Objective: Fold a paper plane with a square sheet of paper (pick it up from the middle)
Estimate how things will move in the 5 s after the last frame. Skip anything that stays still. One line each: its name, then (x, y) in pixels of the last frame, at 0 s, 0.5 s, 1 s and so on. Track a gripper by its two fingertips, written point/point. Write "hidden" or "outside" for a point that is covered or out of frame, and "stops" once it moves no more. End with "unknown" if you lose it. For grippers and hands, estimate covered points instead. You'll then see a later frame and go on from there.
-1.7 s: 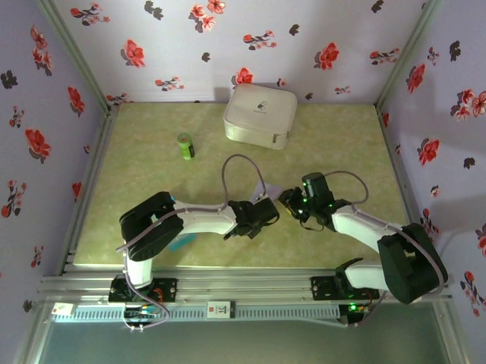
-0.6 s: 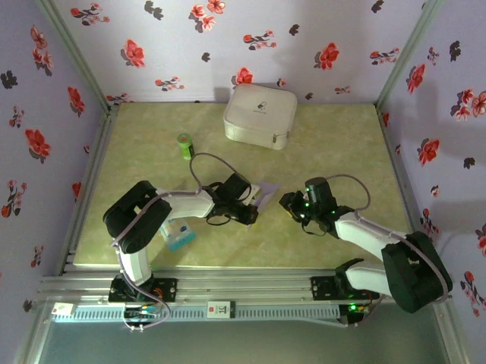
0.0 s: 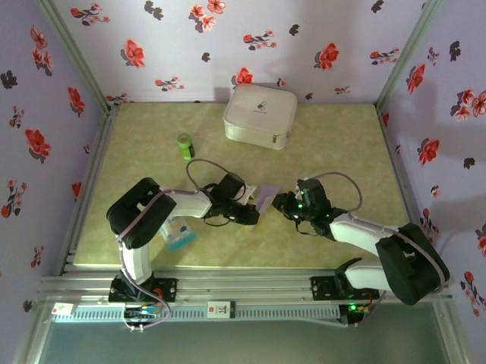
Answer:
robot's right gripper: (273, 202)/(275, 204) (270, 206)/(270, 207) (264, 202)/(264, 202) (264, 201)/(265, 202) (261, 201)/(262, 202) (262, 203)/(262, 203) (262, 203)/(262, 203) (264, 198)/(265, 199) (261, 197)/(262, 197) stops

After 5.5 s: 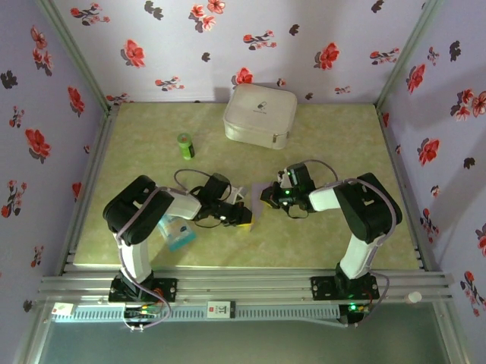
robot's left gripper: (253, 222)/(254, 222) (252, 225)/(253, 225) (251, 227)/(251, 227) (250, 229)/(250, 229) (248, 232)/(248, 232) (244, 233)/(247, 233) (254, 209)/(254, 209) (261, 207)/(261, 207) (256, 210)/(256, 210) (253, 215)/(253, 215) (252, 220)/(252, 220)
robot's right gripper: (260, 199)/(260, 200) (260, 199)/(261, 200) (260, 199)/(260, 200) (260, 199)/(260, 200) (260, 199)/(260, 200) (260, 199)/(260, 200) (260, 199)/(260, 200) (260, 199)/(260, 200) (259, 199)/(260, 199) (271, 193)/(272, 194) (263, 206)/(264, 206)

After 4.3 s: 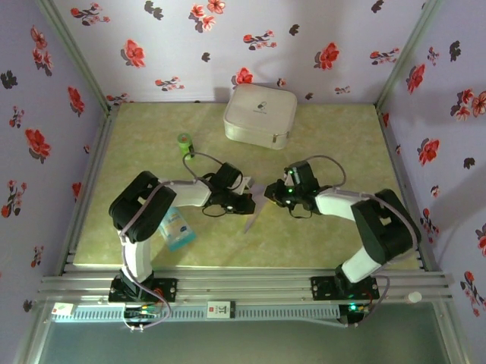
lavender folded paper plane: (255, 203) (255, 206) (254, 209) (254, 211) (255, 210) (254, 211) stops
robot's left gripper: (254, 212)/(254, 212) (252, 220)/(252, 220) (252, 220)/(252, 220) (252, 221)/(252, 221) (252, 221)/(252, 221) (252, 221)/(252, 221) (249, 223)/(249, 223) (251, 216)/(251, 216) (260, 217)/(260, 217) (259, 221)/(259, 221) (253, 227)/(253, 227)
robot's right gripper: (265, 194)/(268, 196) (266, 203)/(267, 203) (260, 207)/(260, 207) (265, 203)/(265, 203) (274, 194)/(274, 194) (265, 190)/(265, 191) (262, 206)/(262, 206) stops

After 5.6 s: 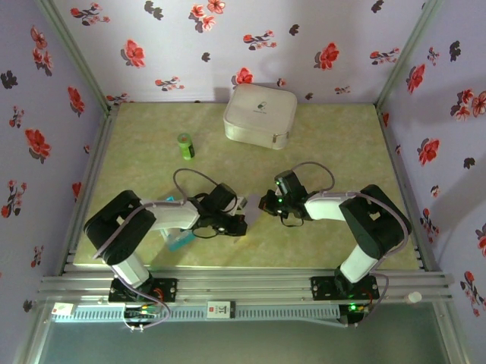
robot's left gripper: (246, 233)/(246, 233) (238, 240)/(238, 240) (232, 244)/(232, 244) (247, 218)/(247, 218) (250, 222)/(250, 222) (250, 222)/(250, 222) (251, 221)/(251, 221) (251, 220)/(251, 220) (252, 220)/(252, 220) (256, 221)/(256, 221) (242, 236)/(243, 236)
robot's right gripper: (262, 206)/(262, 206) (262, 206)/(262, 206) (261, 205)/(261, 205) (261, 205)/(261, 205) (260, 203)/(261, 203) (252, 206)/(252, 206) (269, 195)/(269, 195) (260, 201)/(261, 202) (263, 203)/(263, 203) stops

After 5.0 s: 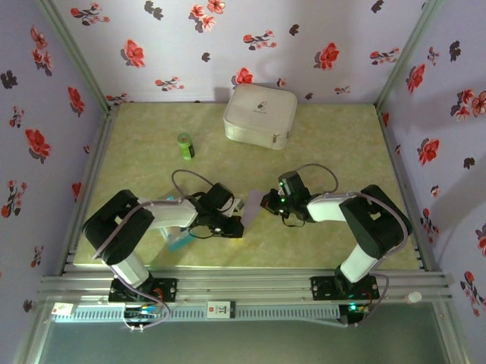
lavender folded paper plane: (253, 209) (253, 209) (254, 208) (254, 208) (254, 208) (255, 208) (256, 208) (257, 208) (256, 208) (257, 208) (243, 197)
robot's left gripper: (242, 236)/(243, 236) (236, 225)/(239, 225) (235, 217)/(239, 216) (239, 216)/(244, 215) (240, 215)/(245, 213) (242, 217)/(247, 216) (246, 218)/(251, 217) (250, 218)/(253, 217) (251, 218)/(255, 218) (255, 220)/(256, 219) (241, 204)/(242, 204)
robot's right gripper: (263, 204)/(263, 204) (262, 203)/(262, 203) (269, 200)/(270, 200) (274, 208)/(275, 209) (274, 211)/(275, 212) (274, 212)/(275, 212) (273, 212)/(275, 213) (273, 212)/(274, 213) (272, 212)/(274, 213) (272, 212)/(274, 213) (276, 206)/(278, 207)

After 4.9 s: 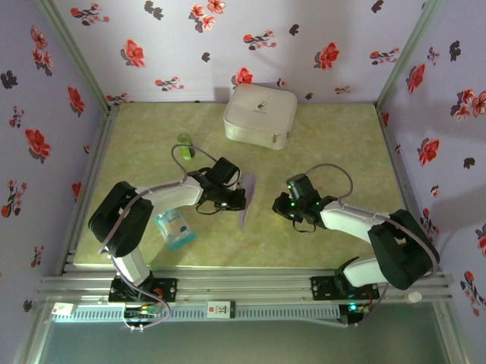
lavender folded paper plane: (245, 197) (231, 199) (232, 202) (233, 202) (236, 202) stops
robot's left gripper: (244, 207)/(244, 207) (228, 206)/(229, 206) (228, 209)/(230, 209) (229, 208)/(232, 208) (231, 210)/(234, 211) (233, 210)/(236, 211) (234, 211)/(239, 212) (234, 211)/(240, 212) stops
robot's right gripper: (276, 207)/(278, 208) (278, 207)/(280, 209) (264, 201)/(268, 203) (262, 203)/(267, 205) (262, 204)/(266, 207) (262, 204)/(266, 207) (262, 204)/(267, 207) (268, 201)/(273, 204) (276, 206)/(281, 209) stops

